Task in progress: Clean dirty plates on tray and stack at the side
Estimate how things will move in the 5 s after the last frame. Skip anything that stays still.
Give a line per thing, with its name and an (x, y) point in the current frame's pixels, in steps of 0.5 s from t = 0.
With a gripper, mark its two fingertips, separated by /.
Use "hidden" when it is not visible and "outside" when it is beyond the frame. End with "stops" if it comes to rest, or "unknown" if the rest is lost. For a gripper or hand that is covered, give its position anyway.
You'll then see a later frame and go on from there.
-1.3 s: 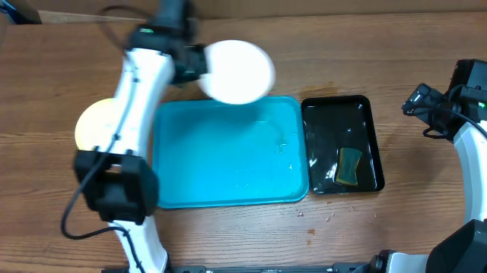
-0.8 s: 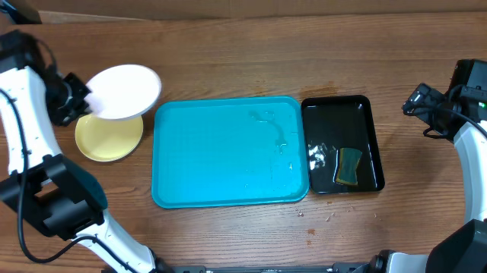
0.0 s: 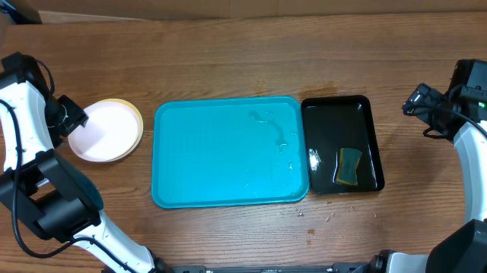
robot's left gripper: (67, 142)/(83, 126) (105, 121)/(127, 96) (101, 124)/(127, 102) (95, 127)/(123, 106) stops
robot's right gripper: (412, 104)/(447, 126) (412, 104)/(447, 126) (412, 104)/(447, 126) (415, 95)/(452, 117) (423, 125)/(474, 133) (415, 163)/(461, 166) (388, 142)/(429, 142) (365, 147)/(404, 145) (350, 156)/(388, 152) stops

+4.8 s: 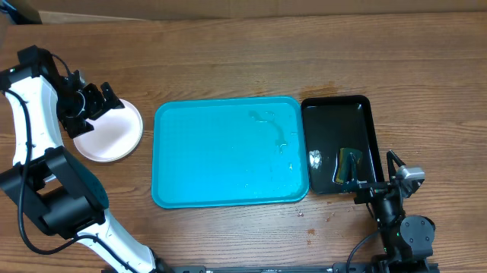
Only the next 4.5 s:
robot's left gripper: (95, 127)/(123, 106) (104, 101)/(140, 86) (92, 112)/(149, 113) (106, 194)/(161, 200) (93, 158)/(153, 169) (117, 149)/(157, 148) (134, 164)/(170, 157) stops

